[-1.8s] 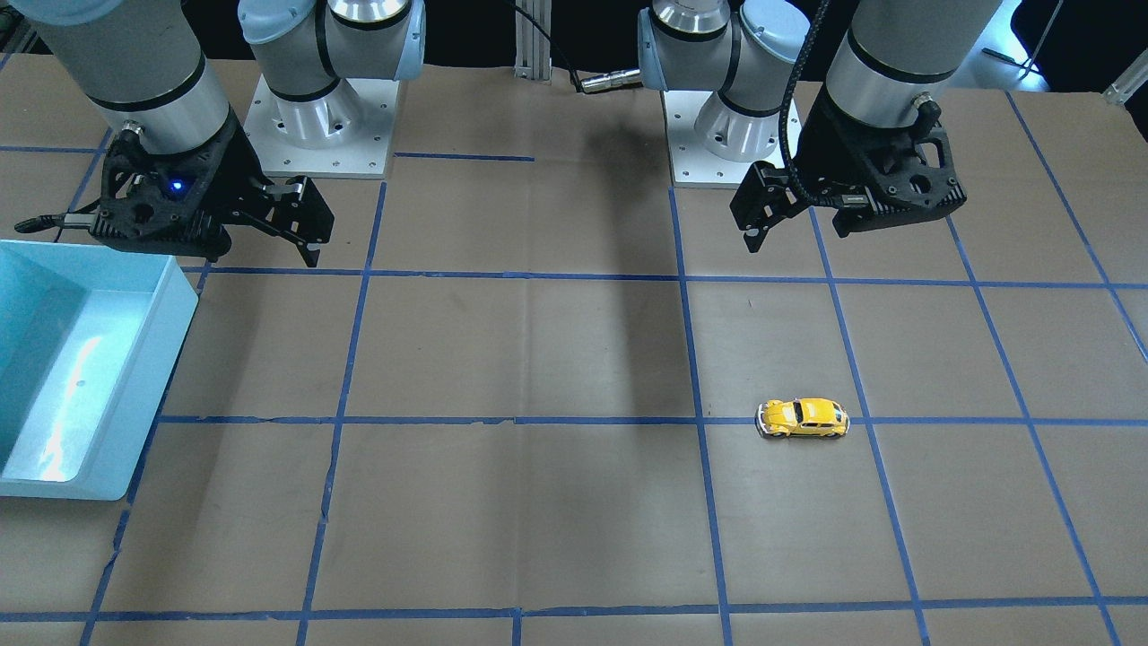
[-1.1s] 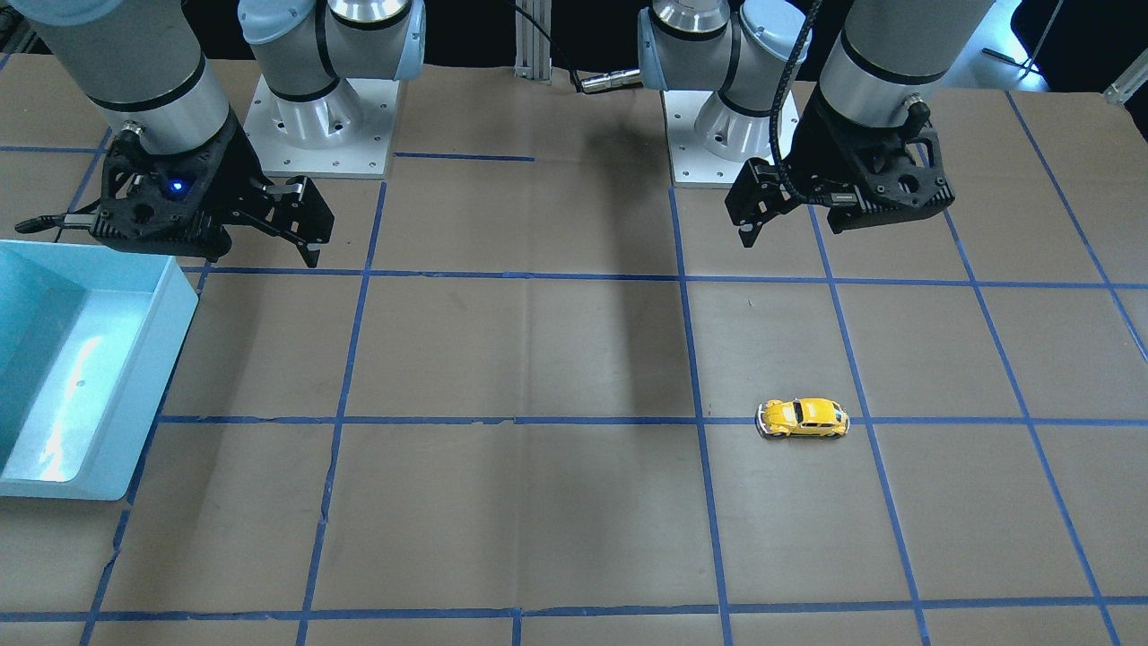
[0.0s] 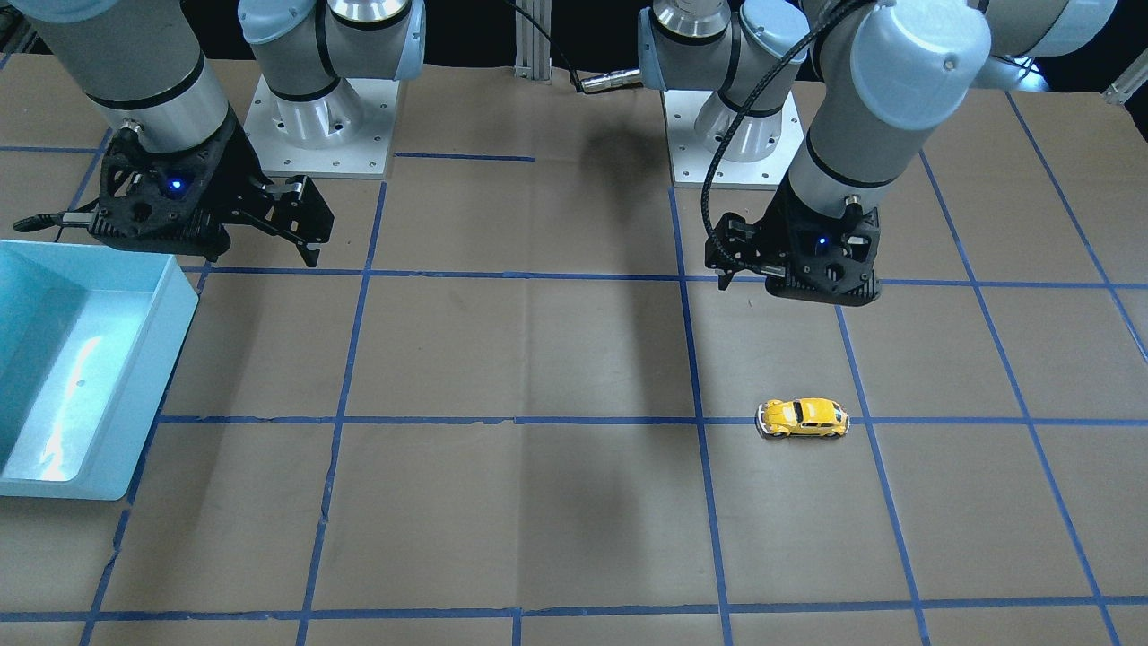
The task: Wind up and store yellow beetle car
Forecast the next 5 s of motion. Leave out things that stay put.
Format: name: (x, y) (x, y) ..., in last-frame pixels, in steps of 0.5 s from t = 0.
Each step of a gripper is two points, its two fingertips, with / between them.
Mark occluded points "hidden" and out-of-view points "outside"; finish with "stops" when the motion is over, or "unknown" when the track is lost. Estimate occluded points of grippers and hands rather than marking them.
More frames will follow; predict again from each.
yellow beetle toy car: (802, 418) (802, 418) (802, 418) (802, 418) (802, 418) (802, 418) (799, 419) (792, 420) (786, 422) (750, 424) (714, 426)
robot's left gripper: (802, 293)/(724, 283) (796, 339)/(725, 305) (814, 378)/(752, 332) (828, 421)/(778, 366) (821, 445)/(790, 386) (824, 455)/(806, 395) (821, 449)/(806, 390) (814, 439)/(806, 405) (799, 436)/(793, 408) (744, 436)/(740, 407) (712, 441)/(706, 412)

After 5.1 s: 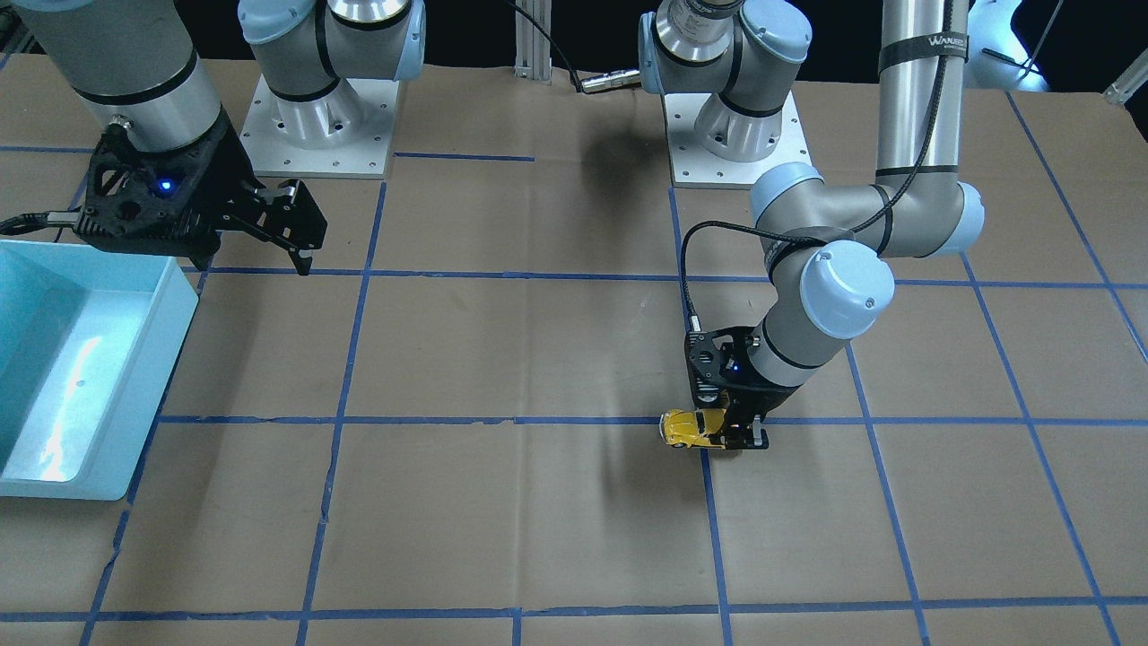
yellow beetle toy car: (705, 427) (689, 430) (682, 432) (692, 431) (698, 429) (701, 428) (707, 428) (715, 428) (722, 428) (726, 427) (736, 426)
robot's left gripper: (709, 442)/(703, 413) (691, 444)/(682, 415) (689, 444)/(680, 415) (704, 443)/(695, 414) (708, 441)/(701, 412) (709, 438)/(702, 410) (714, 437)/(707, 408) (721, 438)/(714, 409) (734, 439)/(726, 411) (734, 437)/(728, 409) (743, 438)/(737, 409)

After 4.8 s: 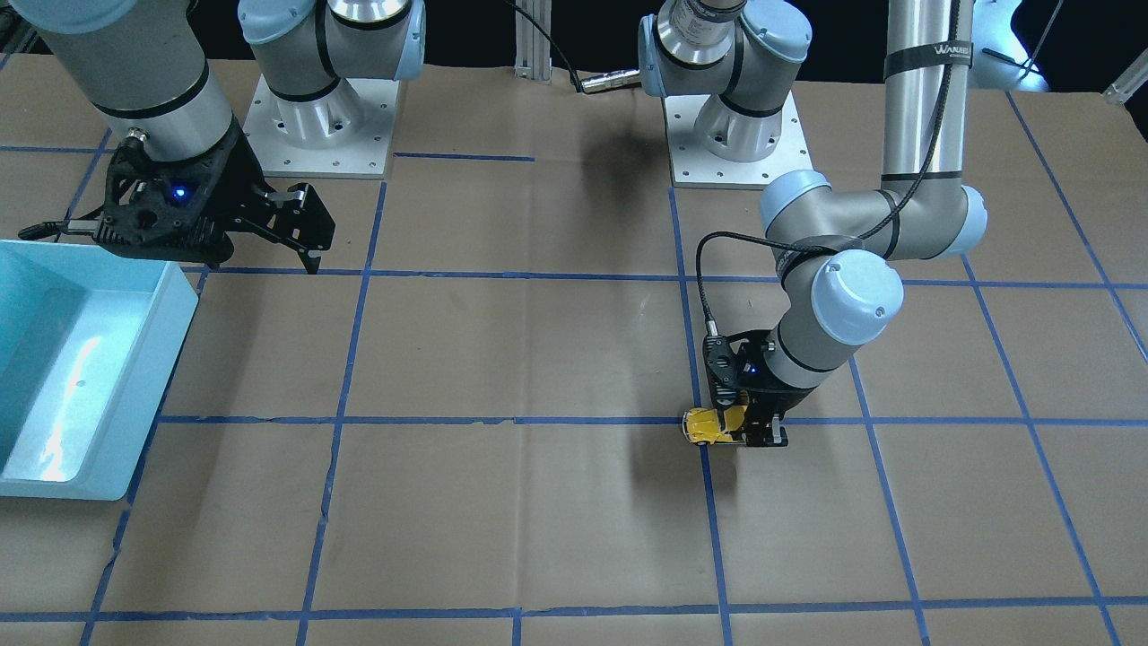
yellow beetle toy car: (728, 425) (753, 429) (758, 429) (763, 429) (769, 429) (775, 429) (780, 429) (786, 429) (791, 429) stops
robot's left gripper: (736, 437)/(730, 409) (764, 439)/(755, 411) (768, 440)/(760, 412) (777, 440)/(769, 412) (782, 440)/(774, 412) (784, 440)/(776, 412) (786, 441)/(778, 412) (796, 441)/(788, 412) (800, 440)/(792, 412) stops

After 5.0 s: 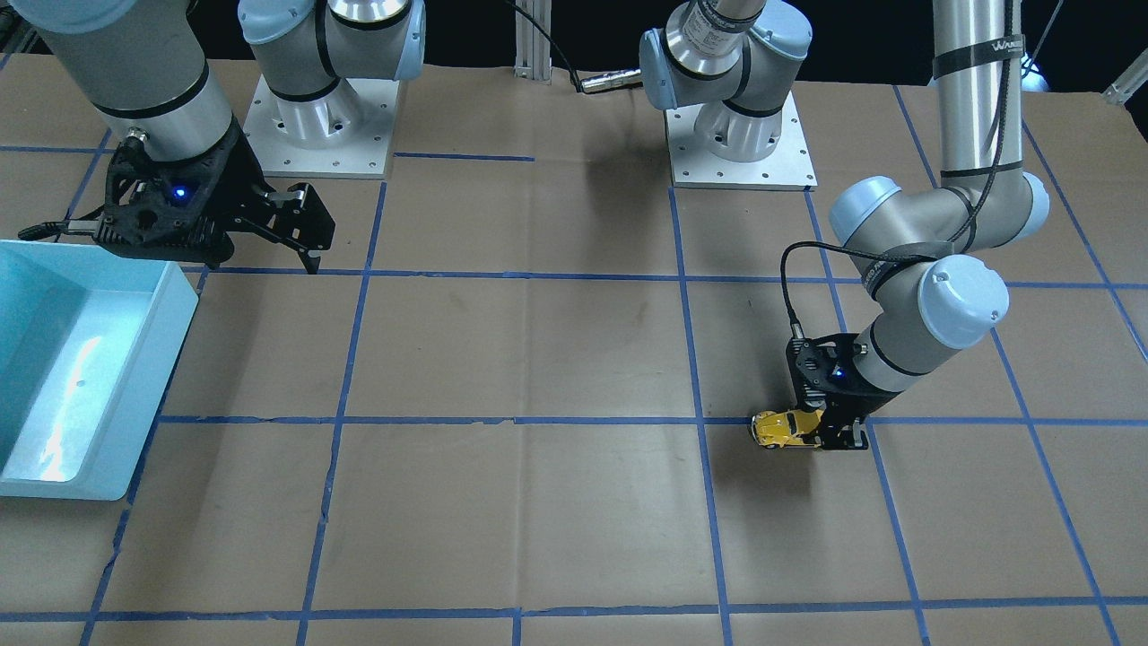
yellow beetle toy car: (796, 429) (807, 428) (814, 427) (774, 428) (734, 429) (647, 430) (524, 433) (414, 435) (312, 436) (209, 438) (196, 438)
robot's left gripper: (806, 441)/(799, 412) (821, 440)/(813, 412) (827, 441)/(819, 412) (836, 443)/(826, 410) (847, 455)/(829, 395) (855, 455)/(832, 395) (857, 444)/(818, 384) (803, 392)/(749, 333) (794, 332)/(719, 288) (831, 264)/(742, 252) (851, 247)/(765, 250)
robot's right gripper: (313, 266)/(224, 261) (310, 266)/(221, 262) (313, 268)/(224, 265) (313, 268)/(224, 265) (313, 267)/(223, 264) (313, 266)/(223, 263) (314, 265)/(224, 262) (314, 265)/(225, 262) (314, 265)/(226, 262) (312, 266)/(223, 266) (264, 276)/(172, 304)

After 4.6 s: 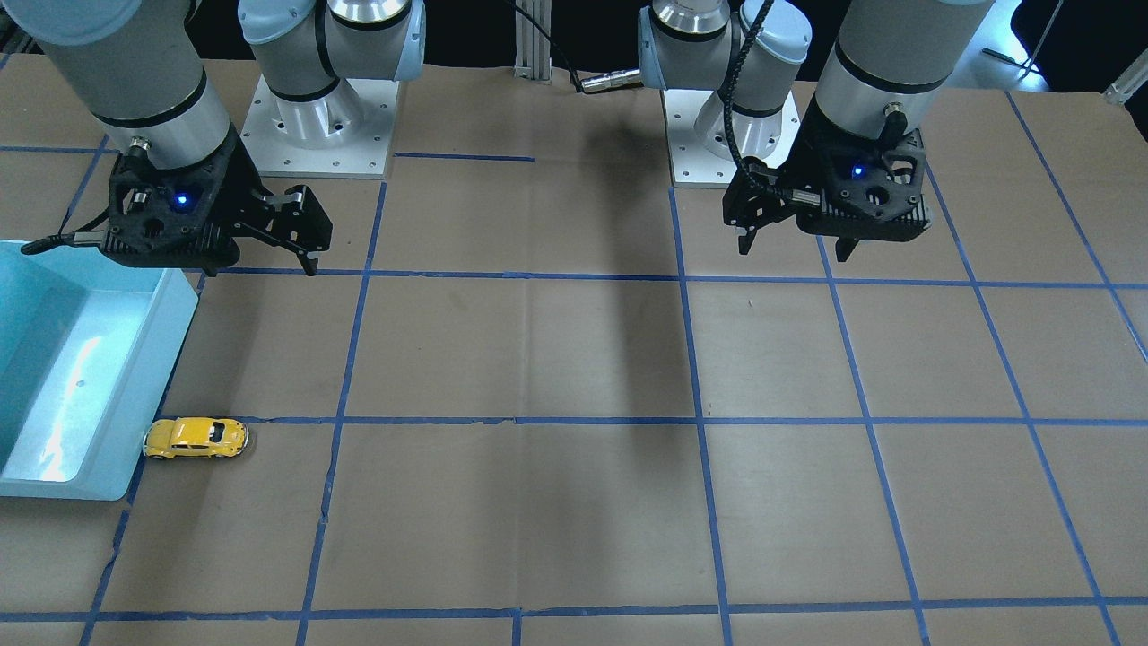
yellow beetle toy car: (196, 438) (196, 438) (196, 438) (196, 438) (196, 438) (196, 438) (196, 439) (195, 443) (145, 436) (96, 430) (70, 410)
robot's right gripper: (310, 267)/(220, 269) (256, 279)/(163, 311) (209, 290)/(118, 332) (210, 338)/(147, 396) (211, 386)/(179, 450) (208, 396)/(187, 457) (200, 412)/(185, 466) (199, 425)/(190, 456) (186, 437)/(166, 470) (127, 418)/(93, 451) (76, 387)/(32, 409)

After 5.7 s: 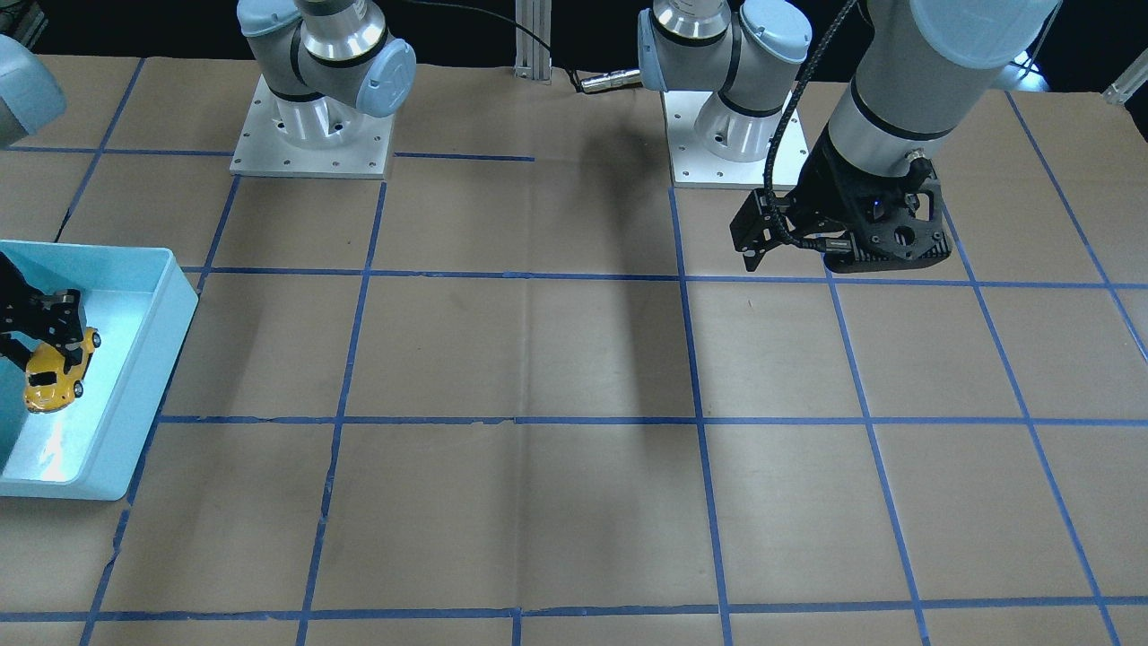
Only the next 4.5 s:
yellow beetle toy car: (59, 371) (60, 362) (62, 354) (70, 354) (79, 355) stops
robot's right gripper: (77, 360)/(35, 366) (69, 352)/(32, 352) (75, 348)/(41, 347) (87, 350)/(53, 349) (71, 349)/outside (67, 302)/outside (266, 239)/(170, 246) (325, 225)/(232, 232) stops

